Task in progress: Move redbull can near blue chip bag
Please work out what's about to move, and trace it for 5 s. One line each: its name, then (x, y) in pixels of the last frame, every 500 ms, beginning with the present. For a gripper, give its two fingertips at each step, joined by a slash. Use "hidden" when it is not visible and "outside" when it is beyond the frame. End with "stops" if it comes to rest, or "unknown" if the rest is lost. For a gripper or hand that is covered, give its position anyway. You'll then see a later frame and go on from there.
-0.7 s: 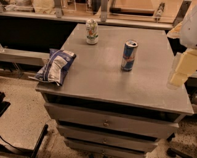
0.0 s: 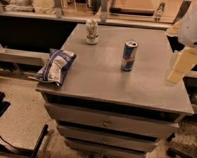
Red Bull can: (129, 56) (129, 56) (129, 56) (129, 56) (129, 56) (129, 56) (129, 56) (130, 54) (125, 51) (115, 48) (97, 49)
robot gripper with yellow fingers: (168, 84)/(166, 33) (156, 73)/(159, 29) (144, 61)/(153, 25) (134, 54)/(147, 23) (130, 55)/(142, 25) (127, 56)/(138, 29) (126, 57)/(136, 34) (126, 52)/(131, 38) (122, 47)/(126, 36) (112, 44)/(116, 32) (92, 45)/(96, 33)

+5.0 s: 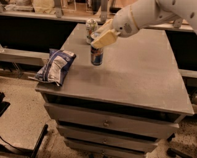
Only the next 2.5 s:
Red Bull can: (97, 49) (86, 58) (81, 61) (79, 61) stops
robot gripper with yellow fingers: (92, 45)/(96, 33) (81, 55)/(83, 43) (75, 58)/(76, 46) (74, 58)/(76, 43) (79, 59)/(81, 35) (84, 60)/(87, 27)

